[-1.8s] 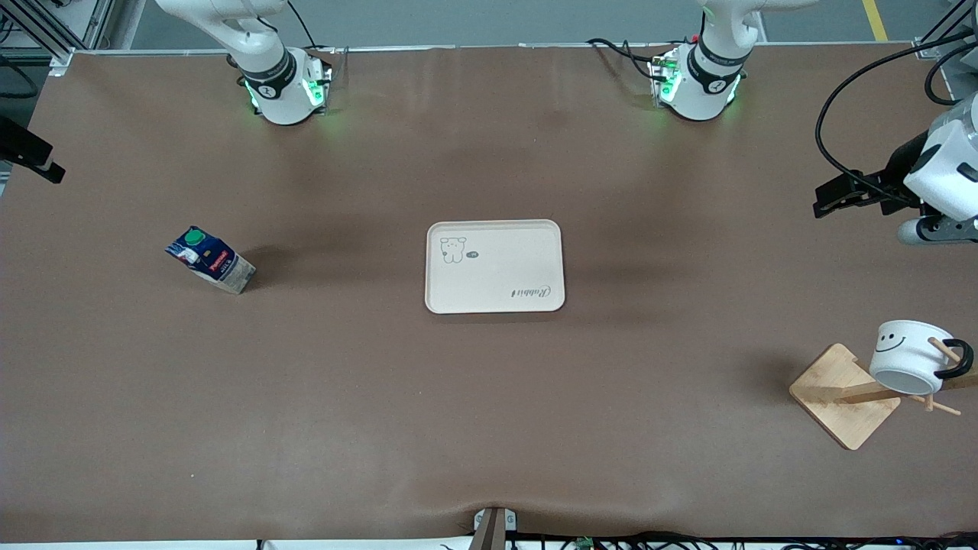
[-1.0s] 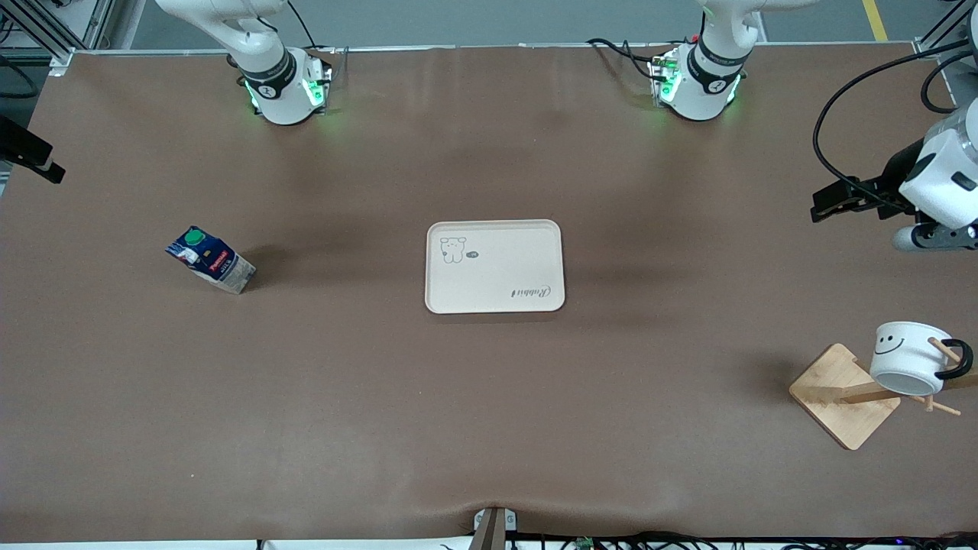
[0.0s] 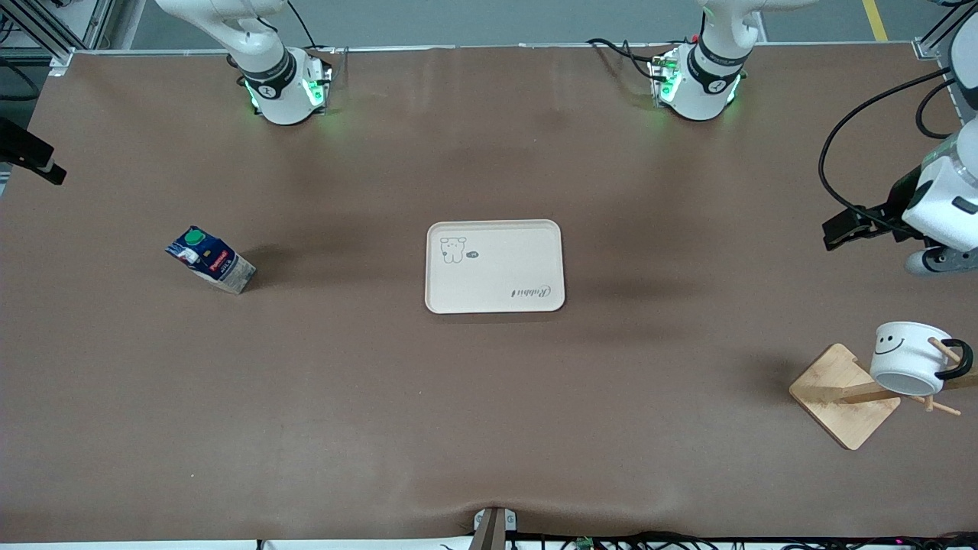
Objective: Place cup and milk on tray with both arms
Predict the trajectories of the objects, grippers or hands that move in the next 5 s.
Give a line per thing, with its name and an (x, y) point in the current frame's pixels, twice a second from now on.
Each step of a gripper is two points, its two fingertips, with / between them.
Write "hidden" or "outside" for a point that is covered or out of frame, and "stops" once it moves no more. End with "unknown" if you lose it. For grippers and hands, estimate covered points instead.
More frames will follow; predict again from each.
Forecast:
robot's left gripper: (829, 244)/(891, 237) (814, 271)/(871, 261) (831, 289)/(883, 277) (869, 292)/(918, 282) (878, 303)/(928, 301) (868, 324)/(917, 325) (870, 336)/(921, 339) (871, 340)/(907, 343) (879, 343)/(891, 344) (878, 344)/(884, 345) (875, 339)/(880, 340)

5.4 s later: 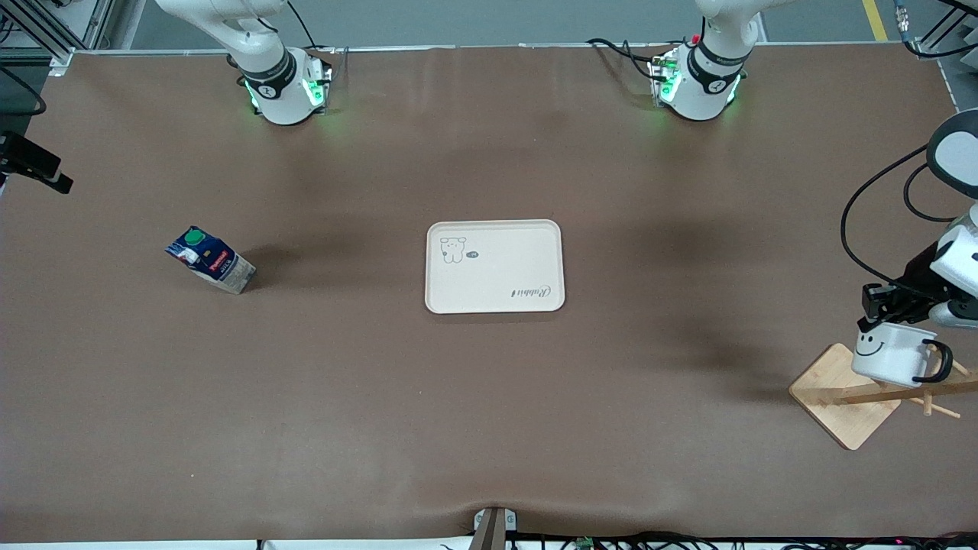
white smiley mug: (895, 354) (860, 344) (802, 332) (705, 313) (628, 291) (582, 269) (548, 253) (531, 248) (533, 247) stops
robot's left gripper: (863, 329)/(868, 330) (832, 317)/(837, 317) (781, 308)/(785, 308) (672, 290)/(676, 289) (603, 274)/(607, 273) (556, 259)/(559, 257) (527, 255)/(530, 253) (511, 256)/(513, 253) (515, 255)/(517, 252) (521, 261)/(525, 256) (514, 288)/(533, 258)
robot's right gripper: (4, 182)/(67, 187) (4, 182)/(67, 187) (4, 182)/(67, 188) (4, 182)/(67, 188) (4, 182)/(66, 188) (4, 182)/(66, 188) (3, 182)/(66, 188) (4, 182)/(66, 188) (7, 185)/(69, 190) (18, 202)/(79, 206) (70, 238)/(125, 243)

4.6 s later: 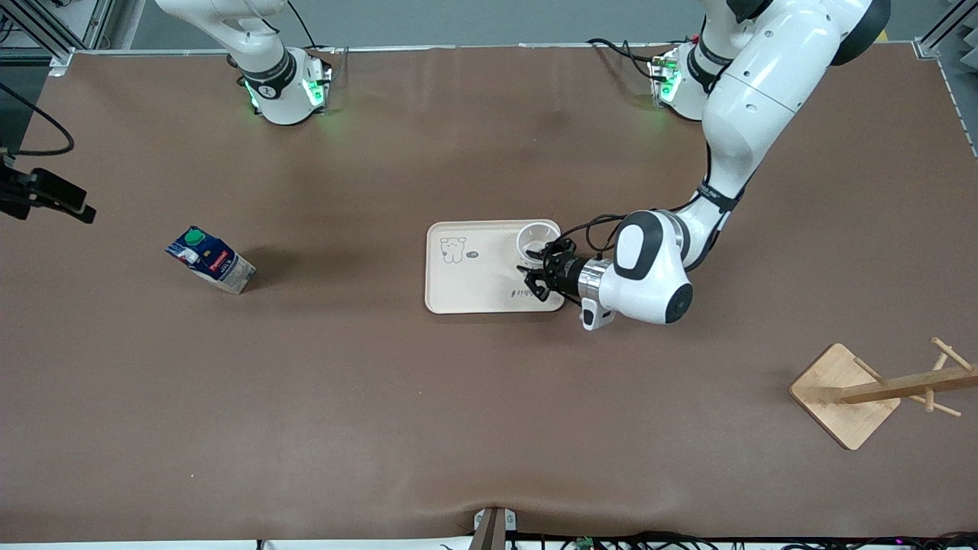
blue milk carton: (212, 260) (212, 260) (212, 260) (212, 260) (212, 260) (215, 261) (202, 258) (307, 251) (385, 251) (432, 251) (443, 251)
robot's left gripper: (519, 267)/(526, 254) (521, 293)/(546, 261) (603, 319)/(636, 288) (705, 339)/(748, 309) (790, 296)/(848, 277) (815, 279)/(880, 269) (809, 276)/(872, 266) (830, 260)/(893, 251) (839, 233)/(908, 231) (808, 215)/(875, 215) (808, 200)/(875, 199)
robot's right gripper: (29, 214)/(90, 218) (78, 240)/(130, 247) (104, 243)/(151, 253) (162, 232)/(201, 250) (166, 230)/(205, 249) (186, 238)/(214, 252) (167, 234)/(190, 243) (273, 226)/(296, 229) (385, 224)/(407, 228) (416, 229)/(437, 233) (418, 225)/(448, 229)

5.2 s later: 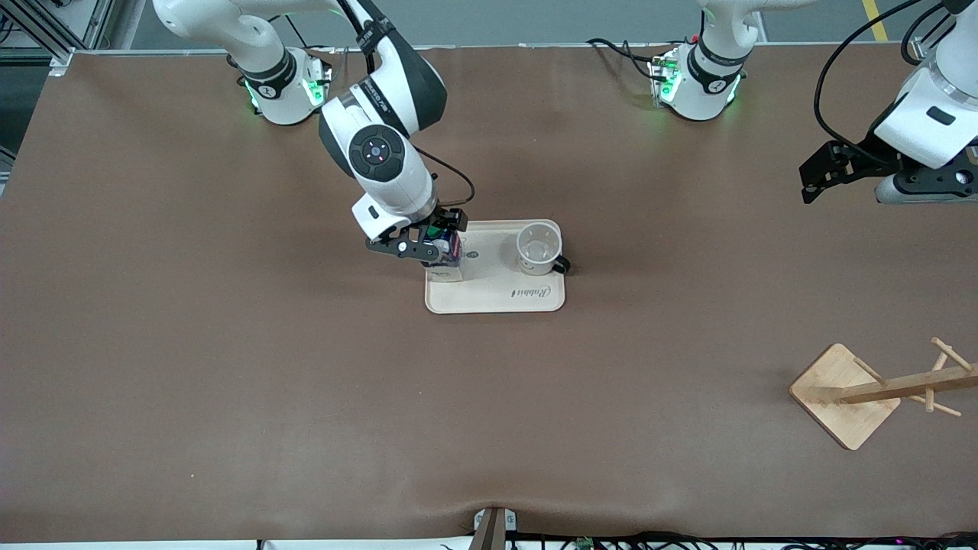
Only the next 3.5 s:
robot's right gripper: (411, 223)/(452, 230) (389, 213)/(437, 222) (262, 220)/(314, 236) (100, 215)/(159, 219) (14, 206)/(73, 205) (10, 206)/(72, 205) (21, 199)/(79, 204) (16, 198)/(74, 204)

